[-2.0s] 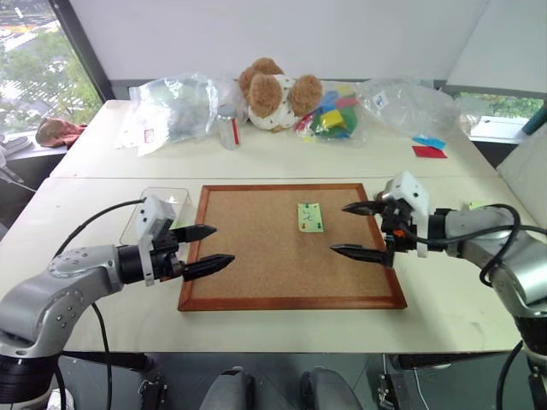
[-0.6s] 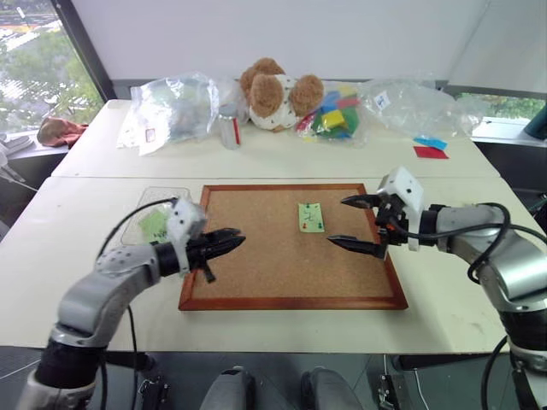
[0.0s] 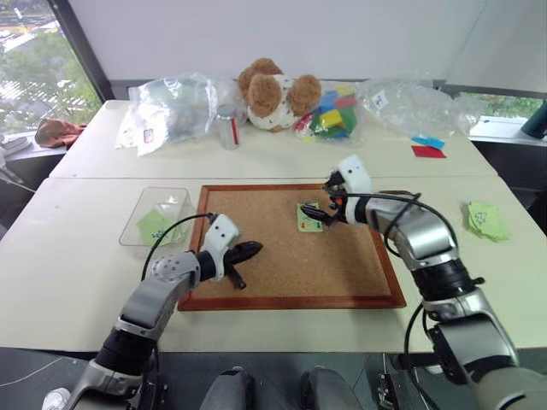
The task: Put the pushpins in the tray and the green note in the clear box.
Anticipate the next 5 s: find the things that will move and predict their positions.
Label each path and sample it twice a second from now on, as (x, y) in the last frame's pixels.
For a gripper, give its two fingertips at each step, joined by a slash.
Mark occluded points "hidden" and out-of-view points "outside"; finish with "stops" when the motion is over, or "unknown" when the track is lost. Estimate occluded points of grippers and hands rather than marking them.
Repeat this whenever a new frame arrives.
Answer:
silver pushpin: (307, 205) (303, 204) (303, 204) (307, 182) (379, 170) (392, 197) (386, 204) hidden (386, 204) stops
right gripper: (300, 208)/(323, 188) (297, 206)/(314, 192) (299, 203)/(303, 201) (304, 182)/(308, 179) (377, 169)/(380, 167) (390, 195)/(398, 190) (374, 197)/(399, 181) (330, 205)/(356, 185) (302, 237)/(322, 215) (305, 229)/(317, 219) (316, 216)/(319, 213)

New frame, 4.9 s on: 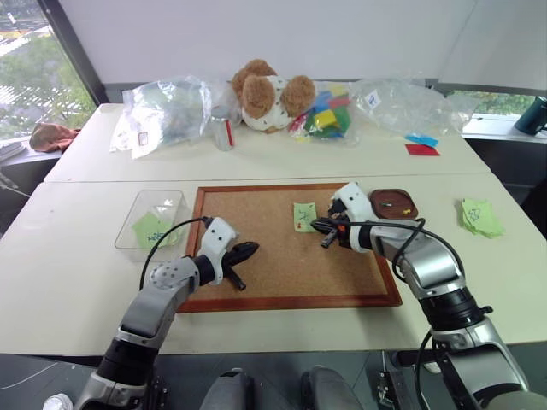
green note: (305, 217) (304, 216) (304, 216) (304, 216) (304, 216) (304, 216) (304, 216) (304, 216) (303, 213) (300, 207) (297, 201)
green pushpin: (314, 225) (340, 181) (390, 190) (397, 202) (396, 204) hidden (396, 204) (396, 204) hidden hidden hidden
red pushpin: (299, 225) (299, 225) (299, 225) (299, 225) (299, 225) (299, 225) (299, 225) (299, 225) (298, 223) (296, 219) (294, 215)
left gripper: (257, 243)/(260, 246) (257, 243)/(260, 246) (257, 243)/(260, 246) (257, 243)/(260, 246) (257, 243)/(260, 246) (257, 243)/(260, 246) (257, 243)/(260, 246) (257, 243)/(260, 246) (264, 232)/(268, 231) (276, 212)/(282, 207) (287, 193)/(296, 182)
right gripper: (310, 225)/(314, 222) (337, 180)/(340, 178) (387, 189)/(391, 187) (391, 200)/(410, 187) (377, 191)/(406, 177) (317, 215)/(338, 194) (294, 228)/(306, 213) (295, 226)/(300, 222) (295, 223)/(298, 221) (293, 220)/(295, 217) (291, 216)/(292, 213)

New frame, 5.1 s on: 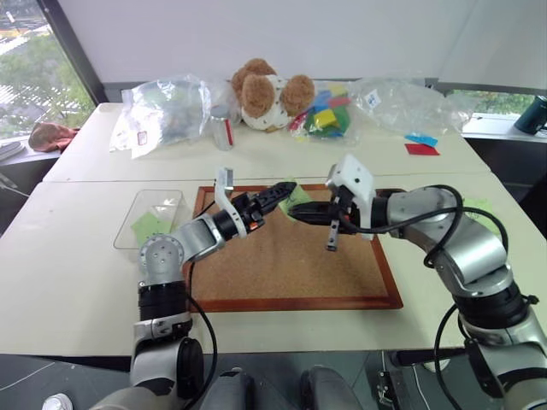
green note: (295, 200) (282, 200) (278, 200) (278, 205) (278, 204) (275, 199) (272, 197) (269, 194) (267, 191) (211, 194) (144, 205)
red pushpin: (291, 213) (281, 214) (281, 213) (290, 196) (308, 185) (379, 179) (399, 187) (402, 197) (405, 208) hidden hidden
left gripper: (287, 195)/(297, 183) (291, 201)/(304, 185) (288, 202)/(297, 195) (286, 196)/(288, 193) (283, 194)/(285, 192) (279, 189)/(280, 187) (276, 185)/(278, 183) (274, 182)/(276, 179) (272, 179)/(273, 176) (213, 180)/(215, 179) (144, 189)/(147, 190)
right gripper: (287, 214)/(289, 210) (278, 214)/(279, 211) (279, 214)/(280, 210) (287, 196)/(289, 193) (304, 185)/(307, 182) (377, 178)/(379, 175) (382, 182)/(388, 174) (360, 187)/(372, 168) (338, 192)/(356, 163) (317, 214)/(326, 177) (304, 228)/(309, 189)

